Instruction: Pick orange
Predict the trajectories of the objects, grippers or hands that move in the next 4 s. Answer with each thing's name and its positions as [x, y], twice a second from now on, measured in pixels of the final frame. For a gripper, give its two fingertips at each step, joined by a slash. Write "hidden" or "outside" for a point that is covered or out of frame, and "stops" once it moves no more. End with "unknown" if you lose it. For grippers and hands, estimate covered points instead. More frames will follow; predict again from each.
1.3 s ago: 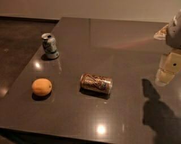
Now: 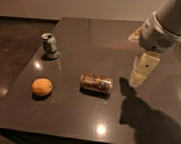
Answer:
orange: [42, 87] [42, 87] [42, 87] [42, 87] [42, 87] [42, 87] [42, 87] [43, 85] [46, 77]
robot gripper: [134, 85]/[129, 39] [109, 90]/[107, 44] [83, 95]/[85, 49] [61, 100]/[65, 54] [49, 105]/[54, 60] [43, 108]/[48, 66] [42, 104]/[45, 75] [44, 96]/[46, 78] [48, 87]/[50, 73]

